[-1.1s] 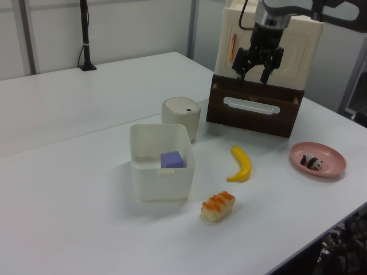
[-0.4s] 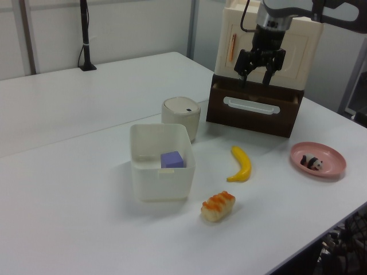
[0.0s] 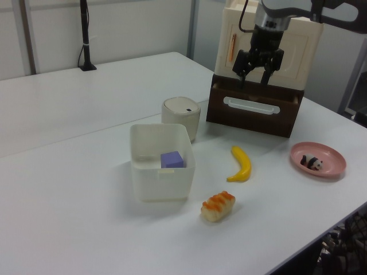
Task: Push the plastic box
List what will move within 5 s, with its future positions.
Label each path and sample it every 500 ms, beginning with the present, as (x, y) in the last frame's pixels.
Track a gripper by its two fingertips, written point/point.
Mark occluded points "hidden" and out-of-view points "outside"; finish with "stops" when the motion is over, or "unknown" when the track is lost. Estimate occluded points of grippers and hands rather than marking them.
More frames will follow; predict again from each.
white plastic box: (162, 162) (162, 162) (162, 162) (162, 162) (162, 162) (162, 162) (162, 162) (162, 162) (158, 161) (147, 161) (138, 161)
purple cube: (172, 162) (172, 162) (172, 162) (172, 162) (172, 162) (172, 162) (172, 162) (172, 162) (169, 162) (159, 162) (151, 162)
gripper: (263, 85)/(240, 88) (258, 90)/(238, 95) (228, 117)/(220, 129) (220, 133)/(221, 147) (213, 133)/(216, 148) (204, 133)/(206, 149) (202, 141)/(205, 157) (197, 140)/(200, 156) (190, 139)/(193, 156) (178, 143)/(180, 161) (169, 139)/(171, 156)

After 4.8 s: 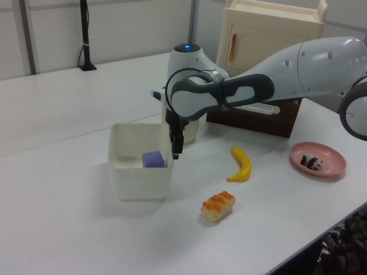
white plastic box: (140, 161) (133, 160) stops
purple cube: (153, 162) (147, 161) stops
gripper: (173, 141)/(175, 158) (166, 137)/(167, 155) (177, 131)/(179, 148) (235, 98)/(235, 113) (248, 100)/(230, 111) (255, 100)/(231, 106) (261, 97)/(237, 100) (260, 97)/(236, 100) (260, 96)/(236, 100) (254, 93)/(231, 96) (251, 93)/(229, 96)

